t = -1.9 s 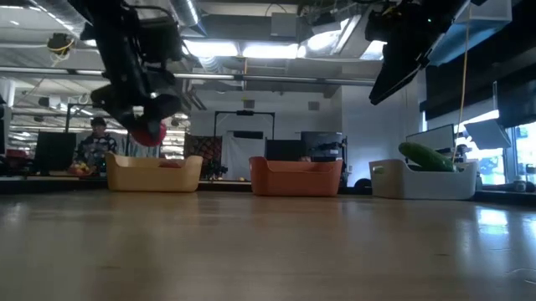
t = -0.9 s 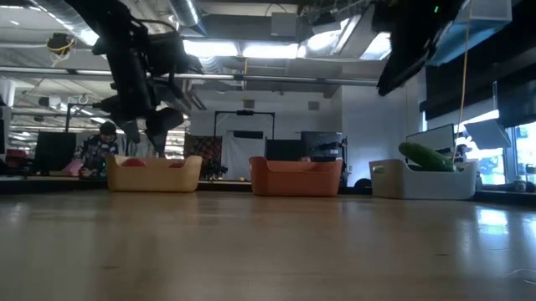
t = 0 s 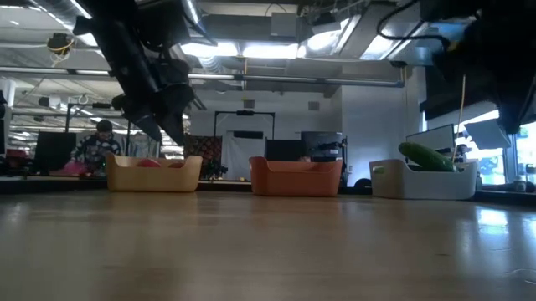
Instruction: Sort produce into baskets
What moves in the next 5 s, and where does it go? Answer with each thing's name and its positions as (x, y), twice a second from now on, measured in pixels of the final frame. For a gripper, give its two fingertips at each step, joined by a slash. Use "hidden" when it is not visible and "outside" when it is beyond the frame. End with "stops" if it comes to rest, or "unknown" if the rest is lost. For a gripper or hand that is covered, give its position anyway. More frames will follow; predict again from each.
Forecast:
robot's left gripper: (161, 141)/(182, 145) (165, 140)/(186, 143) (167, 139)/(188, 142) (167, 139)/(188, 142) (167, 139)/(188, 142) (171, 137)/(192, 140) stops
robot's right gripper: (513, 116)/(514, 130) outside outside outside outside (534, 182)/(509, 171) (466, 148)/(446, 144) (523, 138)/(481, 136) outside outside outside

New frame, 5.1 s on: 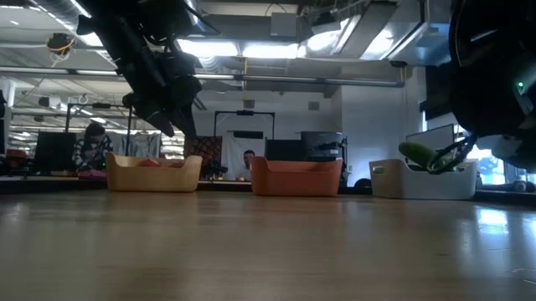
red tomato: hidden hidden (403, 159) (368, 164) (341, 144) (317, 118) (299, 84) (284, 52) (278, 34) (277, 33) (275, 31)
robot's left gripper: (174, 136)/(194, 139) (178, 135)/(200, 135) (178, 135)/(201, 134) (192, 131)/(213, 127) (216, 113)/(233, 103) (234, 88)/(249, 72) (257, 73)/(275, 44) (271, 77)/(288, 38) (282, 51)/(293, 4) (284, 42)/(292, 2) (282, 44)/(291, 6)
robot's right gripper: outside outside (425, 157)/(414, 141) (375, 169)/(372, 154) (347, 182)/(345, 169) (327, 136)/(327, 129) (299, 82)/(299, 85) (293, 60)/(293, 61) (283, 29)/(283, 34) (282, 24)/(282, 29) (305, 47)/(299, 63)

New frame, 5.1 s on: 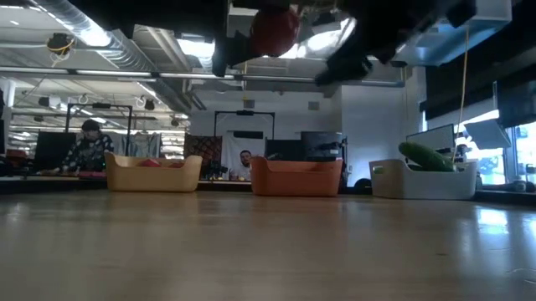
red tomato: (149, 172) (149, 172) (149, 172) (149, 172) (149, 172) (147, 172) (140, 172) (131, 172) stops
red tomato: (275, 31) (235, 60) (195, 88) (161, 118) (161, 144) (162, 163) (161, 171) stops
robot's left gripper: (280, 47)/(289, 9) (259, 92)/(275, 69) (189, 118)/(208, 110) (151, 119)/(175, 123) (155, 147)/(176, 154) (155, 148)/(177, 156) (154, 148)/(179, 157) (174, 148)/(198, 154) (197, 143)/(221, 145) (224, 120)/(243, 117) (225, 119)/(243, 115)
robot's right gripper: (325, 63)/(315, 81) (379, 159)/(374, 163) (387, 183)/(386, 187) (377, 176)/(378, 180) (377, 176)/(379, 181) (374, 173)/(375, 178) (369, 170)/(372, 175) (371, 170)/(373, 176) (361, 153)/(362, 163) (365, 124)/(362, 139) (456, 88)/(426, 111)

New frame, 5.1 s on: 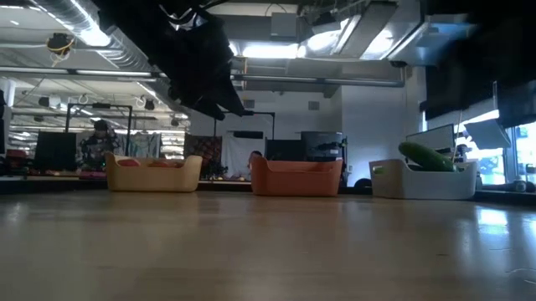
red tomato: hidden hidden hidden hidden hidden (446, 123) (386, 127) (347, 106) (314, 66) (289, 26) (277, 21)
robot's left gripper: (225, 119)/(243, 115) (224, 119)/(244, 114) (224, 119)/(244, 114) (224, 120)/(244, 113) (236, 107)/(257, 97) (252, 82)/(266, 72) (254, 78)/(265, 75) (255, 76)/(263, 79) (266, 50)/(271, 57) (281, 15)/(289, 26) (282, 14)/(291, 22)
robot's right gripper: (495, 82)/(454, 109) outside outside outside outside (448, 123)/(439, 119) (390, 128)/(386, 121) (345, 113)/(343, 119) (317, 58)/(313, 80) (290, 16)/(284, 45) (278, 6)/(272, 37)

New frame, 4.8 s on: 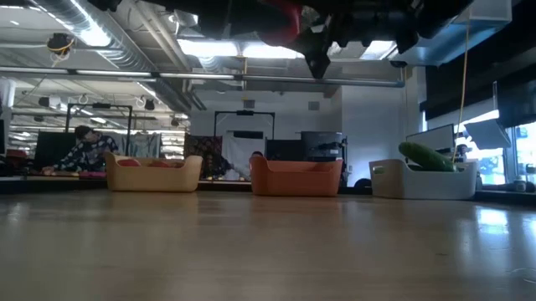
red tomato: (129, 172) (129, 172) (129, 172) (129, 172) (129, 172) (129, 172) (129, 172) (119, 172) (113, 171) (108, 171) (106, 171)
red tomato: (159, 173) (159, 173) (159, 173) (159, 173) (159, 173) (159, 173) (161, 173) hidden hidden hidden (127, 173)
red tomato: (278, 21) (275, 20) (269, 31) (246, 84) (202, 107) (158, 129) (151, 148) (143, 162) (139, 166) (139, 167) (142, 171)
yellow basket: (153, 174) (153, 174) (153, 174) (153, 174) (153, 174) (153, 174) (153, 174) (144, 173) (138, 173) stops
robot's left gripper: (282, 11)/(291, 21) (282, 15)/(290, 20) (278, 23)/(288, 24) (249, 87)/(265, 84) (172, 121)/(193, 121) (143, 138)/(167, 140) (142, 151)/(165, 153) (134, 164)/(158, 166) (132, 165)/(156, 167) (132, 160)/(158, 162) (133, 137)/(158, 138)
robot's right gripper: (282, 10)/(275, 40) (277, 6)/(271, 37) (313, 30)/(307, 67) (381, 142)/(385, 147) (394, 167)/(398, 170) (385, 163)/(390, 167) stops

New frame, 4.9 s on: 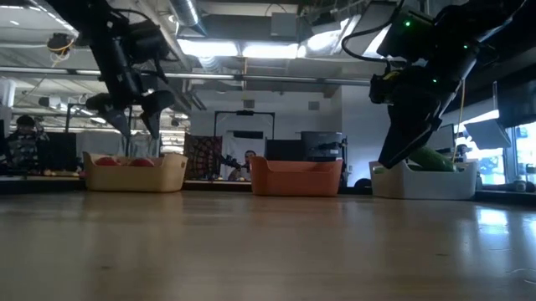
robot's left gripper: (131, 138)/(156, 139) (179, 123)/(192, 119) (223, 64)/(223, 64) (220, 41)/(220, 41) (199, 28)/(198, 27) (188, 58)/(187, 57) (153, 65)/(152, 64) (138, 63)/(137, 62) (133, 65)/(132, 64) stops
robot's right gripper: (382, 160)/(387, 166) (382, 160)/(386, 166) (373, 138)/(373, 143) (384, 63)/(383, 65) (416, 66)/(414, 69) (423, 85)/(421, 88) (421, 96)/(419, 98) (420, 94)/(418, 97) stops

